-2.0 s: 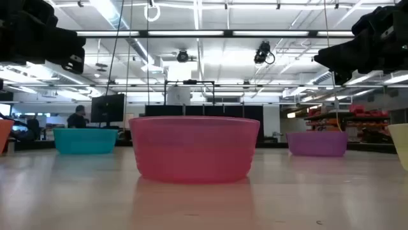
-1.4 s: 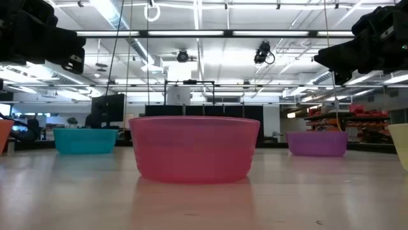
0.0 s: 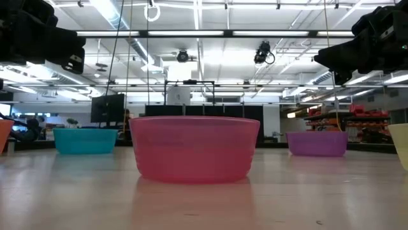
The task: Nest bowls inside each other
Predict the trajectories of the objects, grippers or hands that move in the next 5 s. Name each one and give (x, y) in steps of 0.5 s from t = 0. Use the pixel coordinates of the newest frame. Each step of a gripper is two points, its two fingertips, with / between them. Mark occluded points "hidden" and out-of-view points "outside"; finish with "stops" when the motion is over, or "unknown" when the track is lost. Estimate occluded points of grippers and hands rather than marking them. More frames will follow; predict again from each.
robot's left gripper: (84, 41)/(76, 36) (84, 40)/(76, 36) (84, 41)/(76, 36) (84, 40)/(76, 35) (85, 18)/(78, 13) (94, 11)/(90, 7) (113, 30)/(112, 26) (123, 49)/(123, 47) (123, 50)/(123, 48) (123, 53)/(123, 50) (124, 60)/(124, 57)
robot's right gripper: (317, 55)/(313, 60) (317, 55)/(313, 60) (317, 55)/(313, 60) (317, 55)/(313, 60) (317, 55)/(313, 60) (319, 32)/(315, 39) (303, 41)/(303, 46) (296, 78)/(299, 81) (301, 103)/(305, 104) (313, 115)/(317, 116) (321, 128)/(324, 129)

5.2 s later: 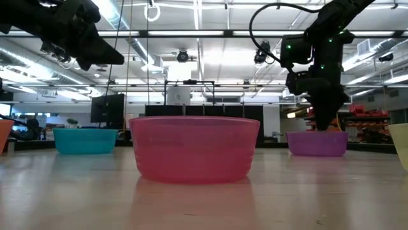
purple plastic bowl: (317, 144) (317, 144) (317, 144) (311, 144) (300, 135) (317, 113) (363, 79) (399, 47) (405, 94) (403, 122) (399, 124)
robot's left gripper: (124, 61)/(124, 59) (125, 63)/(124, 60) (125, 63)/(124, 60) (125, 63)/(124, 60) (124, 64)/(124, 61) (120, 70)/(120, 68) (119, 73)/(119, 71) stops
robot's right gripper: (320, 129)/(323, 129) (316, 134)/(319, 134) (315, 141)/(318, 141) (314, 141)/(314, 141) (308, 134)/(308, 134) (304, 105)/(304, 105) (360, 76)/(360, 76) outside outside outside outside

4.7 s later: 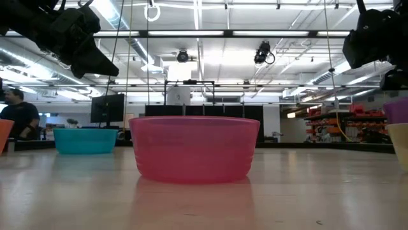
purple plastic bowl: (402, 124) (397, 125) (389, 127) (386, 126) (381, 132) (381, 137) (381, 141) stops
yellow plastic bowl: (402, 146) (396, 148) (388, 148) (385, 136) (381, 146) stops
robot's left gripper: (119, 73)/(119, 71) (119, 73)/(119, 71) (119, 73)/(119, 71) (119, 73)/(119, 71) (119, 73)/(119, 71) (119, 73)/(119, 71) (119, 73)/(119, 71) (119, 77)/(120, 74) (96, 106)/(97, 104) (76, 109)/(78, 108) (74, 124)/(77, 124)
robot's right gripper: outside outside (405, 123)/(405, 123) (405, 130)/(405, 130) (397, 120)/(395, 122) (394, 115)/(392, 116) (391, 115)/(387, 118) (334, 94)/(333, 97) (268, 77)/(269, 80) (270, 83)/(271, 86) (271, 81)/(272, 83)

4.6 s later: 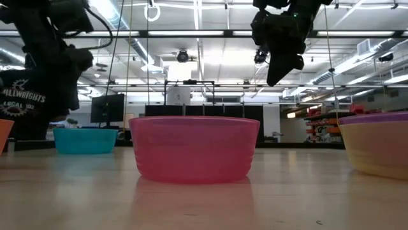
teal plastic bowl: (85, 141) (85, 141) (85, 141) (83, 133) (79, 123) (76, 114) (40, 102) (16, 82) (6, 92) (8, 124) (30, 137)
orange plastic bowl: (4, 136) (4, 136) (4, 136) (4, 136) (4, 136) (4, 136) (4, 136) (4, 136) (3, 135) (8, 135) (30, 146)
robot's left gripper: (76, 111)/(78, 110) (80, 126)/(83, 126) (78, 135)/(83, 135) (81, 135)/(82, 135) (78, 135)/(79, 135) (73, 114)/(73, 114) (26, 95)/(26, 95) outside outside outside (33, 124)/(33, 124)

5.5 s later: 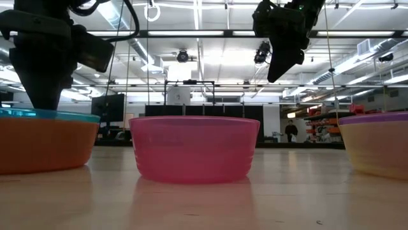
teal plastic bowl: (41, 137) (41, 138) (43, 138) (43, 138) (47, 138) (53, 138) (109, 100) (159, 70) (182, 96) (201, 105) (205, 105)
orange plastic bowl: (41, 145) (41, 145) (43, 145) (43, 145) (46, 145) (52, 144) (109, 106) (160, 75) (183, 100) (202, 109) (205, 109)
robot's left gripper: (49, 125)/(48, 124) (59, 125)/(58, 122) (62, 127)/(61, 124) (56, 134)/(55, 131) (55, 141)/(54, 139) (65, 139)/(65, 139) (118, 106)/(118, 106) (155, 80)/(156, 79) (176, 100)/(176, 100) (195, 109)/(195, 109) (199, 115)/(199, 115)
robot's right gripper: (271, 79)/(272, 81) (271, 79)/(272, 81) (271, 79)/(272, 81) (271, 79)/(272, 81) (271, 79)/(272, 81) (273, 80)/(274, 82) (283, 76)/(283, 78) (312, 70)/(311, 72) (324, 60)/(322, 63) stops

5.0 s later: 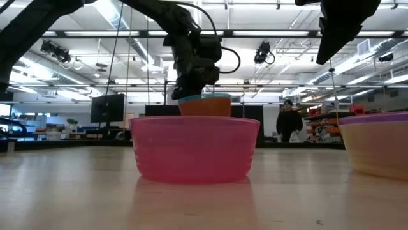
purple plastic bowl: (381, 142) (381, 142) (381, 142) (381, 142) (381, 142) (381, 142) (381, 142) (381, 142) (381, 142) (380, 140) (375, 131)
yellow plastic bowl: (381, 149) (381, 149) (381, 149) (381, 149) (381, 149) (381, 149) (381, 149) (381, 149) (381, 149) (380, 147) (375, 138)
teal plastic bowl: (205, 105) (208, 114) hidden (210, 126) hidden hidden hidden hidden hidden hidden hidden
orange plastic bowl: (205, 109) (209, 118) hidden hidden hidden hidden hidden hidden hidden hidden hidden
robot's left gripper: (199, 115)/(199, 115) (203, 125)/(203, 125) (198, 137)/(198, 137) (198, 137)/(201, 134) (205, 115)/(209, 110) (183, 106)/(184, 100) (158, 99)/(153, 95) (126, 87)/(117, 85) (102, 78)/(90, 76) (93, 71)/(78, 68) (96, 71)/(83, 69)
robot's right gripper: (323, 60)/(322, 63) (322, 60)/(321, 63) (320, 60)/(320, 63) (320, 60)/(320, 63) (320, 60)/(320, 63) (343, 60)/(342, 63) (405, 67)/(401, 71) outside (396, 92)/(388, 97) (407, 122)/(399, 124) (406, 115)/(397, 119)

